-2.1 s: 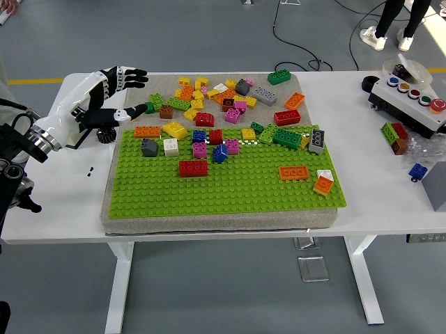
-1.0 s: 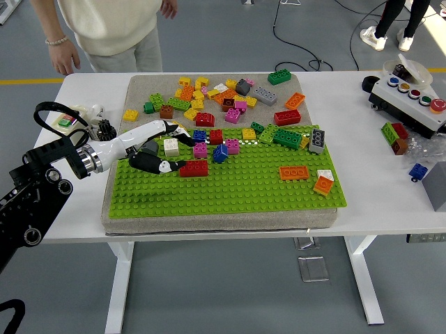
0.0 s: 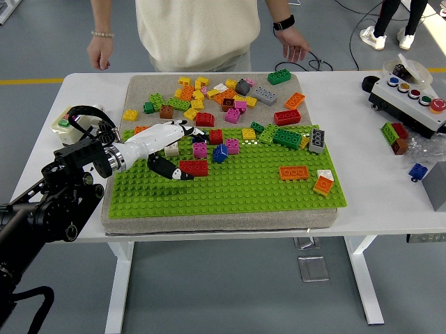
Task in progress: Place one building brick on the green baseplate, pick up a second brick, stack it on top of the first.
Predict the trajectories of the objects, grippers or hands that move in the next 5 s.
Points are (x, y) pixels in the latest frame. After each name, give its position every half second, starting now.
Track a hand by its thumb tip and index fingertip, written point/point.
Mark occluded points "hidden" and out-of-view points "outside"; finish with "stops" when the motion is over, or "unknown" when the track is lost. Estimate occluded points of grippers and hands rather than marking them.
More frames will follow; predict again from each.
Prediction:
robot hand: (194, 178)/(206, 143) (192, 176)/(200, 150) (192, 182)/(198, 159) (190, 182)/(196, 159) (191, 179)/(197, 161) (190, 177)/(195, 161) (188, 173)/(194, 160) (191, 173)/(197, 161) (193, 175)/(200, 160) stops
human hand on the left: (109, 65)/(104, 70) (173, 58)/(169, 69) (219, 114)/(207, 134) (222, 129)/(209, 146) (227, 125)/(213, 143) (195, 100)/(186, 112) (136, 71)/(129, 73) (120, 73)/(112, 70) stops
human hand on the right: (285, 57)/(290, 61) (296, 74)/(324, 74) stops

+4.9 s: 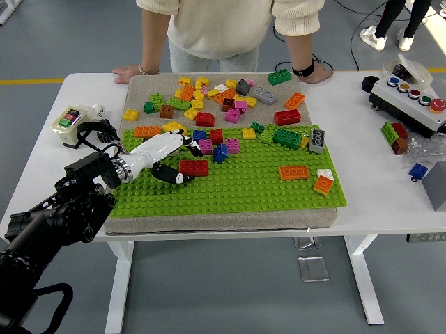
robot hand: (194, 177)/(202, 157) (194, 178)/(201, 159) (194, 169)/(200, 159) (196, 162)/(202, 158) (193, 159)/(199, 158) (195, 167)/(205, 159) (197, 175)/(210, 155) (196, 184)/(211, 161) (194, 184)/(209, 163) (194, 181)/(209, 164) (193, 179)/(207, 167)

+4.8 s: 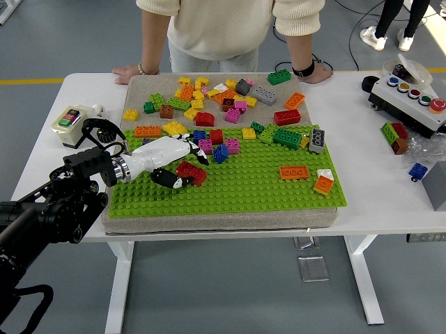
long red brick: (191, 173) (191, 173) (191, 173) (191, 173) (191, 174) (192, 173) (194, 167) (191, 164) (186, 165) (183, 173) (180, 175)
robot hand: (194, 179)/(208, 166) (192, 180)/(206, 168) (191, 183)/(205, 169) (192, 185)/(206, 169) (194, 184)/(206, 171) (196, 181)/(207, 171) (198, 175)/(209, 165) (194, 172)/(205, 160) (190, 173)/(200, 160) (188, 181)/(197, 167) (185, 183)/(194, 169)

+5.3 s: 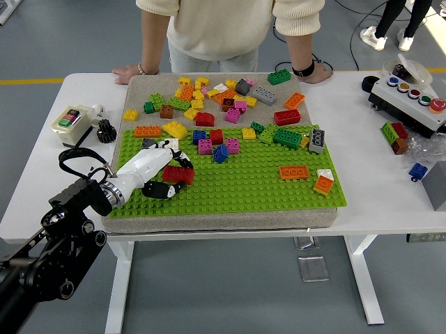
long red brick: (178, 175) (168, 172) (166, 175) (165, 179) (164, 182) stops
robot hand: (184, 183)/(192, 168) (174, 179)/(182, 164) (173, 182)/(180, 167) (172, 186)/(179, 171) (171, 189)/(177, 174) (176, 193)/(177, 174) (184, 190)/(180, 166) (189, 186)/(183, 158) (192, 184)/(186, 154) (200, 196)/(192, 170) (198, 200)/(190, 176)

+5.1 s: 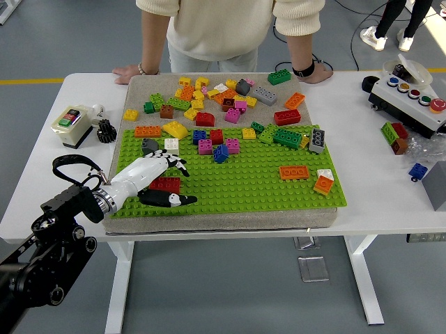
robot hand: (197, 200)/(189, 177) (198, 203)/(189, 182) (194, 202)/(184, 181) (195, 202)/(185, 181) (191, 193)/(182, 172) (180, 187)/(170, 166) (178, 198)/(168, 178) (177, 204)/(167, 184) (176, 206)/(166, 186) (177, 200)/(167, 179) (179, 185)/(169, 163)

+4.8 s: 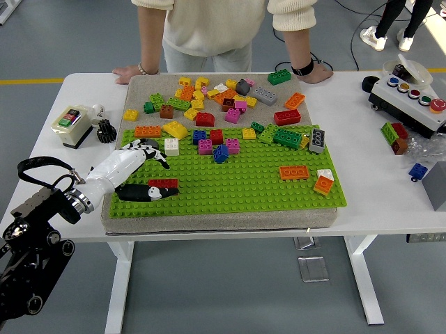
square pink brick: (205, 147) (205, 147) (205, 147) (205, 147) (205, 147) (205, 147) (205, 147) (205, 147) (205, 147) (205, 148) (188, 168)
robot hand: (179, 191)/(169, 169) (180, 176)/(170, 153) (179, 164)/(169, 137) (184, 168)/(176, 140) (194, 177)/(188, 148) (204, 191)/(202, 162) (208, 193)/(207, 166) (204, 181)/(204, 156) (196, 166)/(197, 145) (193, 160)/(192, 138) (189, 153)/(186, 134)
human hand on the left: (120, 75)/(112, 71) (120, 75)/(112, 71) (120, 75)/(112, 71) (120, 75)/(112, 71) (120, 75)/(112, 71) (120, 75)/(112, 71) (120, 75)/(112, 71) (119, 77)/(113, 72) (199, 103)/(192, 115) (215, 143)/(199, 153) (196, 165)/(183, 175)

